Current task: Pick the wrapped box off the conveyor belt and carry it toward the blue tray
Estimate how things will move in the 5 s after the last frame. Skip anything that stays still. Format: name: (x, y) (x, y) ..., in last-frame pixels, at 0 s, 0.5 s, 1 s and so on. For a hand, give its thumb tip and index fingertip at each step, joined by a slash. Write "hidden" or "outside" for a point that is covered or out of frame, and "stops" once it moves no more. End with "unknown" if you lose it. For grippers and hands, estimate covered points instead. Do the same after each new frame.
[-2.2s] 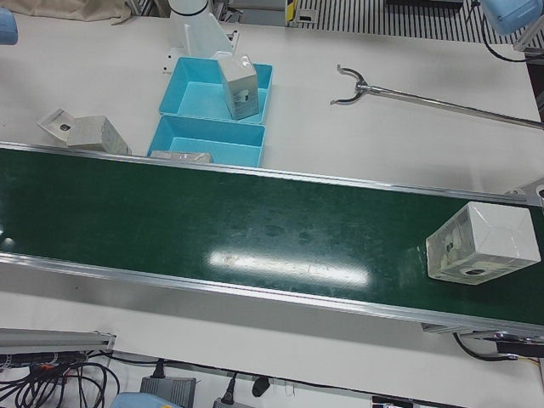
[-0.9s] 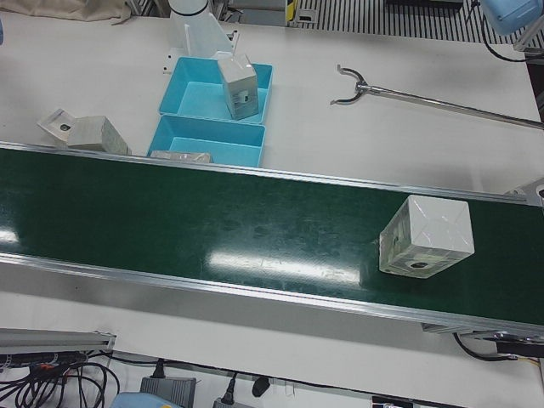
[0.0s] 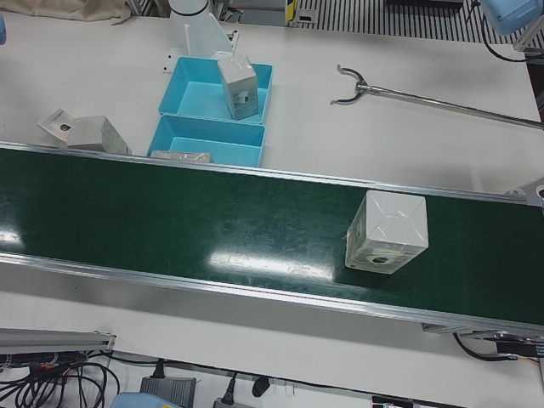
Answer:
white plastic-wrapped box: (386, 232) (365, 230) (345, 227) (324, 224) (301, 222) (278, 219) (257, 217) (236, 215) (216, 212) (196, 210) (177, 208)

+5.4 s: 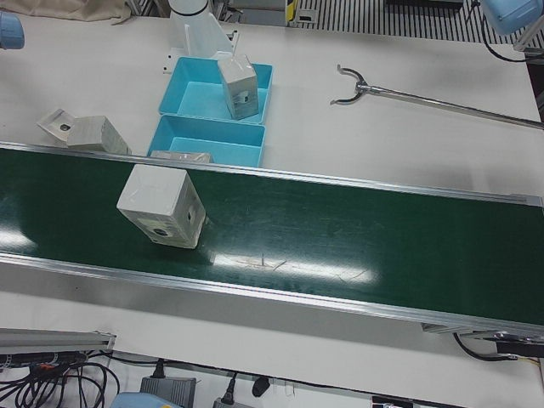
white plastic-wrapped box: (162, 206) (144, 204) (125, 202) (107, 199) (89, 197) (71, 195) (53, 193) (43, 187) (33, 180) (26, 170) (43, 119)
white five-fingered robot hand: outside outside outside outside outside outside (13, 128)/(2, 209) (10, 131)/(4, 205) (6, 133)/(7, 201) (4, 132)/(10, 194) (11, 84)/(18, 148)

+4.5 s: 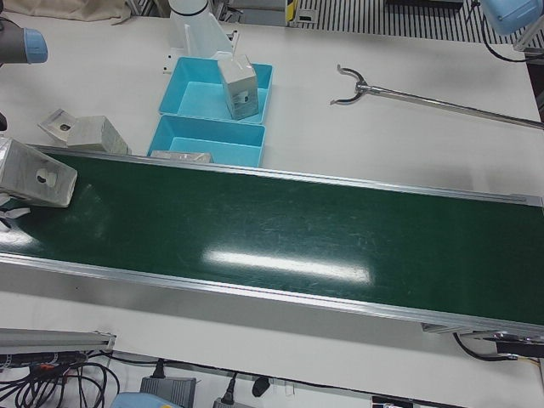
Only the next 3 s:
white plastic-wrapped box: (25, 173) (42, 123) (71, 86) (119, 69) (146, 76) (154, 100) (162, 125)
white wrapped box with printed text: hidden hidden hidden (539, 259) (530, 258) (513, 255) (497, 252)
white five-fingered robot hand: (3, 136)/(9, 197) (10, 88)/(18, 151) (36, 50)/(46, 112) (94, 30)/(106, 86) (124, 23)/(135, 74) (133, 25)/(138, 74) (141, 27)/(140, 74)

